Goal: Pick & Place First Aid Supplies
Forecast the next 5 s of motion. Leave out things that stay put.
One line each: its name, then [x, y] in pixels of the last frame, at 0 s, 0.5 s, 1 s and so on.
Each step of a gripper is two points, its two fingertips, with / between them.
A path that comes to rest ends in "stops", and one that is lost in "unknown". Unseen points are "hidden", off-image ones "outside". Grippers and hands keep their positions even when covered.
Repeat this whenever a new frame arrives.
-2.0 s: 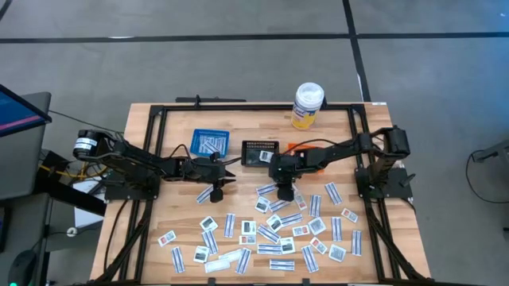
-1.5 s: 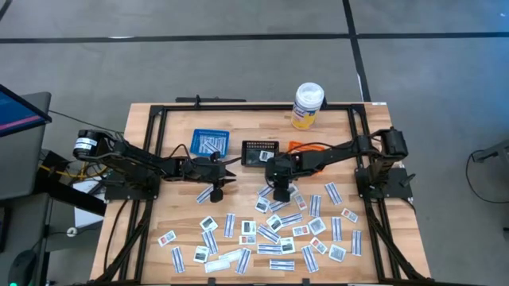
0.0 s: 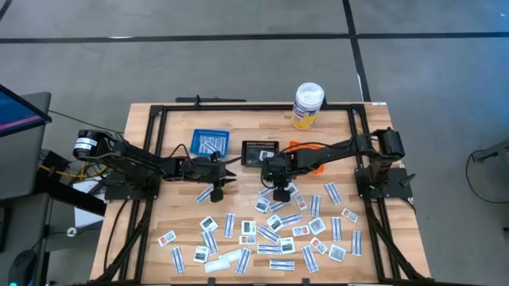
blue-striped wrapped bandage: [267, 191] [255, 184] [242, 178] hidden hidden hidden hidden hidden hidden hidden [206, 150]
robot's left gripper: [236, 176]/[237, 180] [242, 174]/[242, 179] [242, 169]/[242, 175] [241, 168]/[242, 168] [235, 156]/[235, 156] [205, 132]/[205, 132] [205, 137]/[207, 138] [212, 135]/[214, 137] [214, 138]/[214, 138] [214, 142]/[216, 146] [205, 152]/[207, 157]
robot's right gripper: [273, 184]/[273, 184] [255, 177]/[255, 177] [242, 169]/[242, 169] [240, 162]/[240, 162] [243, 159]/[243, 155] [246, 161]/[246, 157] stops

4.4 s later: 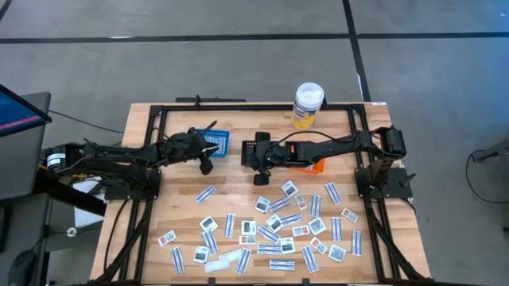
blue-striped wrapped bandage: hidden [206, 149] [207, 151] [209, 155] [209, 156] [208, 155] [209, 155] [209, 156] [211, 158] [214, 159] [215, 151]
robot's left gripper: [217, 145]/[219, 148] [205, 152]/[207, 158] [205, 153]/[207, 158] [209, 148]/[211, 153] [212, 152]/[215, 157] [204, 159]/[207, 163] [203, 158]/[207, 162] [205, 159]/[208, 162] [207, 159]/[209, 162] [209, 161]/[211, 164] [217, 160]/[217, 160]

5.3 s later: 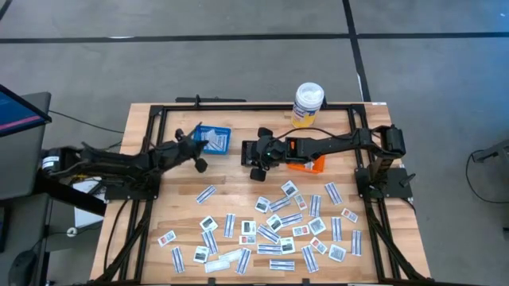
robot's left gripper: [209, 141]/[209, 141] [202, 139]/[203, 140] [216, 146]/[218, 150] [221, 173]/[221, 178] [206, 182]/[207, 186] [206, 184]/[208, 188] [207, 186]/[208, 190] [207, 189]/[207, 189] [211, 187]/[211, 187] stops
robot's right gripper: [245, 157]/[245, 153] [245, 157]/[245, 153] [245, 157]/[246, 153] [264, 153]/[265, 149] [268, 147]/[269, 142] [261, 146]/[261, 141] [261, 139]/[261, 135] [259, 146]/[260, 142] [259, 160]/[259, 156] [254, 177]/[254, 173] [254, 181]/[253, 177]

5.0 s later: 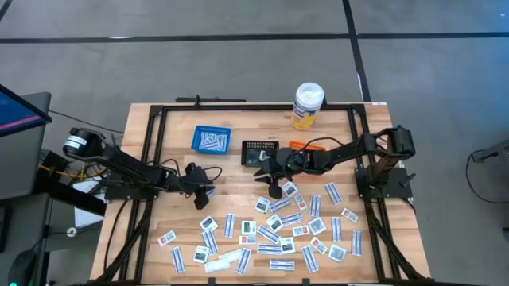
blue-striped wrapped bandage: [207, 192] [211, 177] [212, 148] [208, 137] [212, 141] stops
square black-and-white packet: [208, 224] [208, 224] [208, 224] [208, 224] [208, 224] [208, 224] [209, 224] [211, 223] [215, 211] [218, 200] [220, 194]
robot's left gripper: [211, 184]/[212, 189] [218, 179]/[218, 179] [216, 145]/[216, 146] [203, 127]/[204, 127] [214, 135]/[217, 138] [226, 193]/[225, 197] [211, 213]/[209, 222] [214, 209]/[213, 216] [216, 179]/[217, 185] [220, 183]/[221, 190] [221, 185]/[220, 192]

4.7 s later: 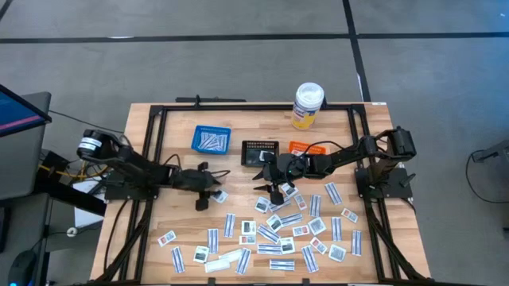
square black-and-white packet: [220, 195] [221, 192] [224, 184] [240, 171] [241, 168] [242, 166] [244, 165] [245, 164] [248, 168] [250, 175] [249, 176]
robot's left gripper: [221, 186]/[221, 194] [220, 186]/[220, 190] [225, 180]/[225, 180] [240, 167]/[240, 167] [242, 161]/[242, 162] [242, 161]/[242, 161] [242, 160]/[242, 160] [242, 161]/[242, 162] [241, 159]/[243, 166] [245, 172]/[244, 182] [248, 174]/[248, 181]
robot's right gripper: [254, 190]/[252, 181] [254, 191]/[252, 183] [253, 188]/[252, 180] [246, 175]/[248, 169] [246, 171]/[247, 166] [244, 167]/[246, 162] [246, 163]/[247, 159] [247, 164]/[247, 164] [254, 168]/[254, 168] [255, 177]/[255, 177] [252, 178]/[252, 178]

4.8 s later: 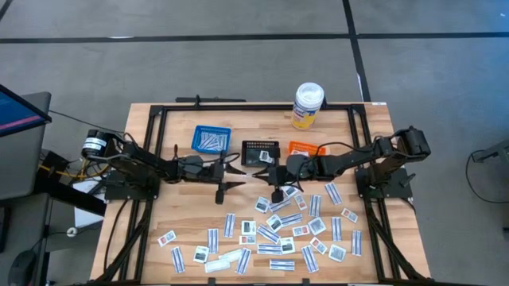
square black-and-white packet: [249, 176] [249, 176] [249, 176] [250, 176] [250, 176] [250, 173] [250, 173] [252, 170] [256, 165] [261, 159] [263, 160]
robot's left gripper: [247, 174]/[246, 182] [248, 177]/[248, 178] [248, 177]/[248, 177] [248, 176]/[248, 178] [248, 176]/[248, 176] [248, 173]/[248, 177] [249, 173]/[249, 174] stops
robot's right gripper: [252, 177]/[252, 177] [252, 176]/[252, 176] [253, 176]/[253, 176] [254, 176]/[254, 176] [254, 176]/[254, 176] [254, 173]/[254, 173] [253, 173]/[253, 173] [255, 173]/[255, 173] [261, 158]/[261, 158] [265, 155]/[265, 155] [264, 157]/[265, 154]

